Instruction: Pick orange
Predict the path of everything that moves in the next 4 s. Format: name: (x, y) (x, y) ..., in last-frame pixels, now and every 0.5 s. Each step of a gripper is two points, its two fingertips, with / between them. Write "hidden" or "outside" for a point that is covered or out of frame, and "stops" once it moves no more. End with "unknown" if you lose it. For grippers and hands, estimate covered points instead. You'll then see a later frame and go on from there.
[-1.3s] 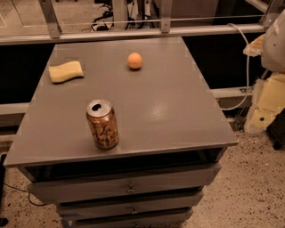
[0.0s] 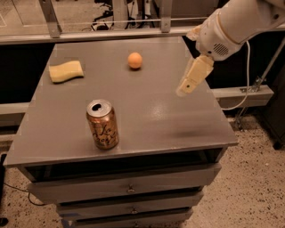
robot gripper: (179, 94)/(181, 84) (169, 90)/(171, 79) (157, 84)/(160, 74) (144, 77)/(148, 67) (134, 72)/(138, 61) (130, 70)/(134, 60) (129, 68)/(133, 58) (128, 65)/(132, 55) (128, 61)/(131, 52)

